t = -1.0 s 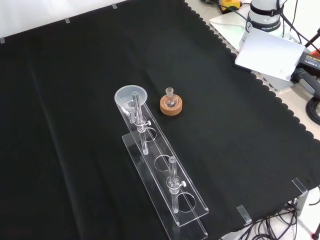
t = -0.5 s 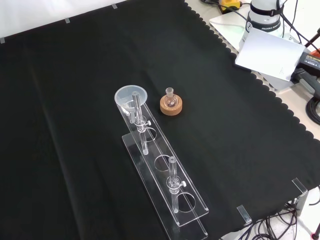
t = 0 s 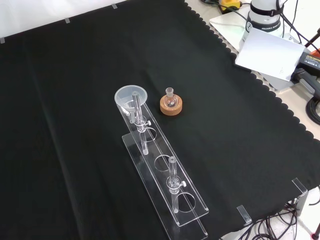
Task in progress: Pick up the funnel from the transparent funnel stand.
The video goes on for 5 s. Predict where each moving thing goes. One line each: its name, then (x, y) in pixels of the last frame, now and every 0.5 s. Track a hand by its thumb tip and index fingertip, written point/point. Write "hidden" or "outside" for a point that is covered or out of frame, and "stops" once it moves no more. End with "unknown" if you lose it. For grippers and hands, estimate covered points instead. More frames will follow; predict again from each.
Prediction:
five-fingered robot hand: outside outside outside (139, 28)/(99, 24) (147, 44)/(103, 41) (159, 62)/(105, 57) (160, 76)/(103, 77) (165, 83)/(111, 89) (163, 89)/(110, 98) (162, 96)/(110, 106) (158, 100)/(106, 109)

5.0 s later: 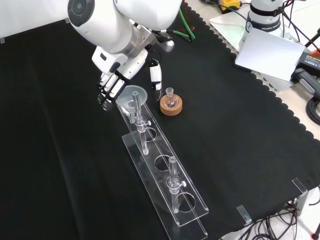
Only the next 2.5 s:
translucent plastic funnel: (131, 100) (131, 100) (131, 99) (131, 99) (134, 97) (133, 86)
five-fingered robot hand: (158, 100)/(106, 109) (156, 100)/(105, 109) (155, 101)/(104, 110) (154, 102)/(106, 111) (155, 103)/(113, 109) (151, 95)/(112, 96)

